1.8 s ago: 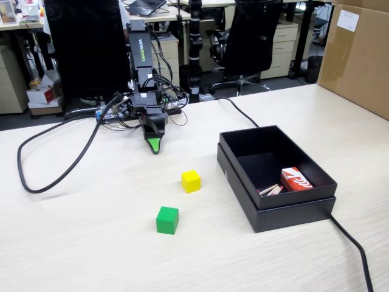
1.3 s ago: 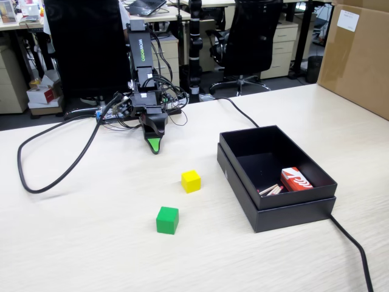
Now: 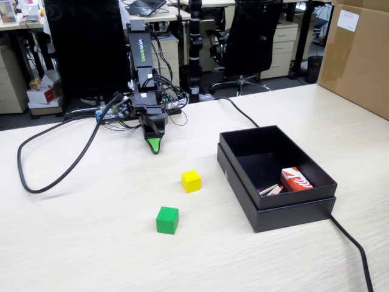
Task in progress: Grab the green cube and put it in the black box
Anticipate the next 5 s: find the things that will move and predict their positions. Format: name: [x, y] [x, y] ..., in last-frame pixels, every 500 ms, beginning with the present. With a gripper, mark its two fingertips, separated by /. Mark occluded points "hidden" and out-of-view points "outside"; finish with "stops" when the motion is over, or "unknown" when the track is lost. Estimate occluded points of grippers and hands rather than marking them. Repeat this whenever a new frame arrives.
black robot gripper: [156, 153]/[161, 135] [156, 153]/[161, 135] [156, 153]/[161, 135] [156, 153]/[161, 135] [156, 153]/[161, 135] [156, 153]/[161, 135] [156, 153]/[161, 135] [156, 153]/[161, 135] [156, 153]/[162, 135] [159, 152]/[164, 137] [162, 147]/[163, 147]

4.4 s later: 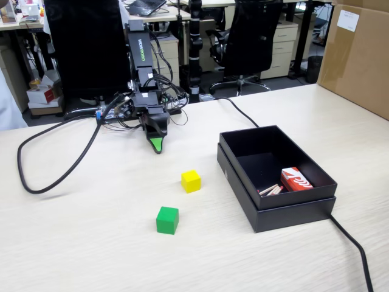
green cube: [167, 220] [167, 220] [167, 220] [167, 220] [167, 220] [168, 215] [196, 189] [230, 157] [256, 136] [251, 158] [252, 163]
black robot gripper: [159, 153]/[164, 135] [161, 148]/[163, 145] [164, 173]/[160, 179] [170, 202]/[161, 214] [172, 210]/[161, 227] [171, 211]/[166, 227] [196, 188]/[198, 199] [228, 158]/[237, 166] [252, 138]/[265, 144] [247, 156]/[259, 162] [235, 150]/[254, 148]

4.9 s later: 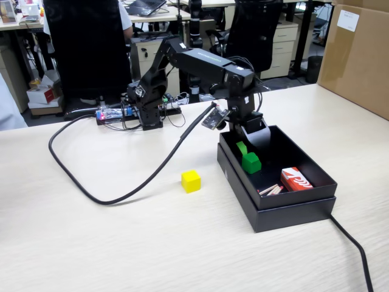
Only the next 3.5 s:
black robot gripper: [245, 156]/[266, 156] [197, 125]/[207, 116] [169, 126]/[172, 117] [164, 143]/[165, 133] [163, 151]/[165, 136] stops

